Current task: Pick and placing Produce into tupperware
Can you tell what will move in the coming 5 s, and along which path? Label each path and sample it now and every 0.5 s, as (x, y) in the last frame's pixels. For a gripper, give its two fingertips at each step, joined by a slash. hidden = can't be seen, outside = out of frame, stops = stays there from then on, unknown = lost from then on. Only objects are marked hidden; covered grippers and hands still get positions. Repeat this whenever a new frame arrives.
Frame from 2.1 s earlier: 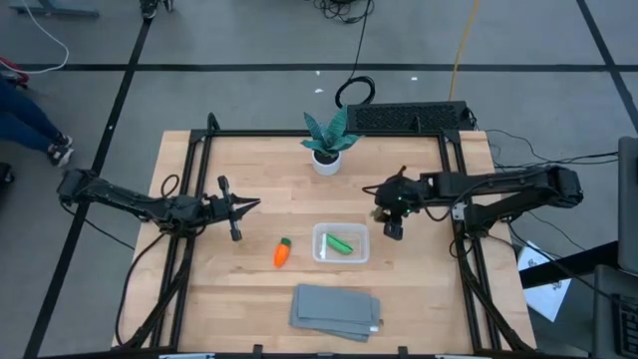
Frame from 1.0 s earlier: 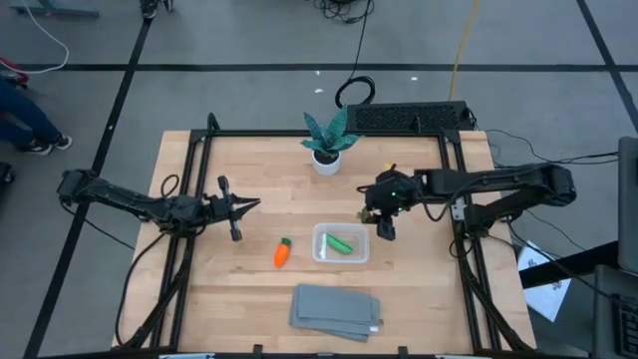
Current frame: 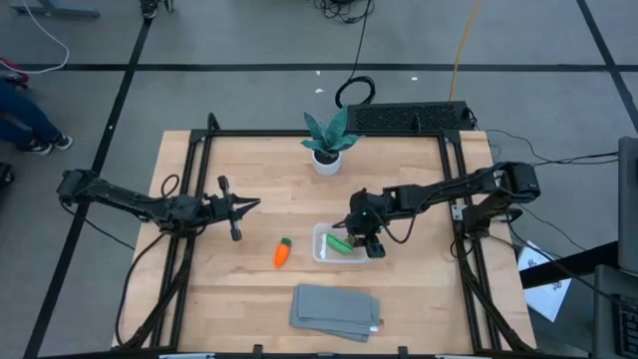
robot's right gripper: (352, 245)/(350, 237) (353, 251)/(351, 243) (353, 252)/(351, 242) (352, 248)/(350, 237) (351, 231)/(350, 229) (352, 210)/(352, 210) (374, 195)/(374, 195) (388, 206)/(388, 206) (389, 207)/(389, 207) (390, 211)/(390, 211) (389, 212)/(389, 212)

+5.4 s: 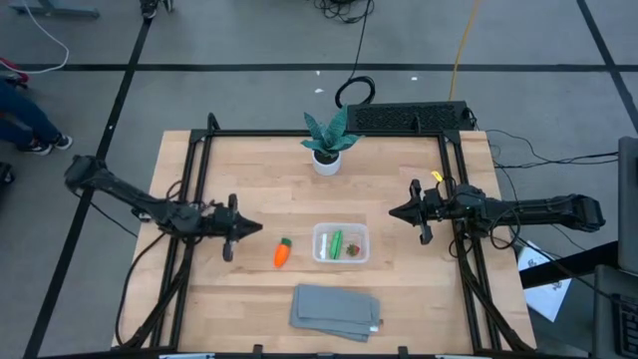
robot's left gripper: (263, 226)/(263, 228) (271, 239)/(271, 240) (278, 239)/(278, 240) (279, 256)/(279, 258) (280, 248)/(283, 256) (276, 239)/(285, 255) (272, 237)/(282, 252) (276, 242)/(286, 257) (280, 245)/(289, 260) (281, 245)/(288, 257) (283, 245)/(287, 253)

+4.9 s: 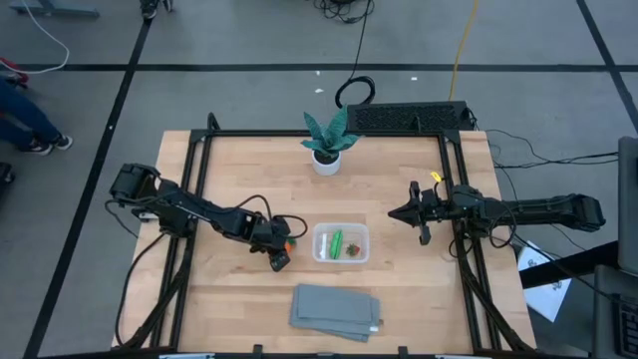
orange toy carrot: (284, 248) (288, 236) (290, 223) (292, 210) (312, 209) (336, 223) (333, 232) (331, 238) (330, 239) stops
robot's left gripper: (282, 245)/(287, 253) (289, 235)/(292, 243) (301, 222)/(301, 233) (295, 204)/(295, 216) (314, 201)/(315, 213) (340, 220)/(340, 231) (332, 230)/(332, 241) (334, 235)/(333, 245) stops

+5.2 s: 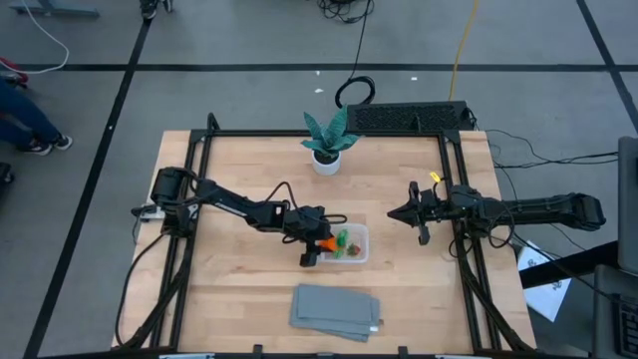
robot's left gripper: (334, 238)/(332, 251) (336, 237)/(333, 251) (331, 229)/(328, 241) (306, 217)/(306, 218) (280, 200)/(280, 200) (264, 193)/(264, 193) (254, 206)/(254, 206) (253, 206)/(253, 206) (250, 208)/(250, 208) stops
robot's right gripper: (388, 215)/(388, 215) (388, 215)/(388, 215) (388, 215)/(388, 215) (389, 212)/(389, 212) (391, 207)/(391, 207) stops

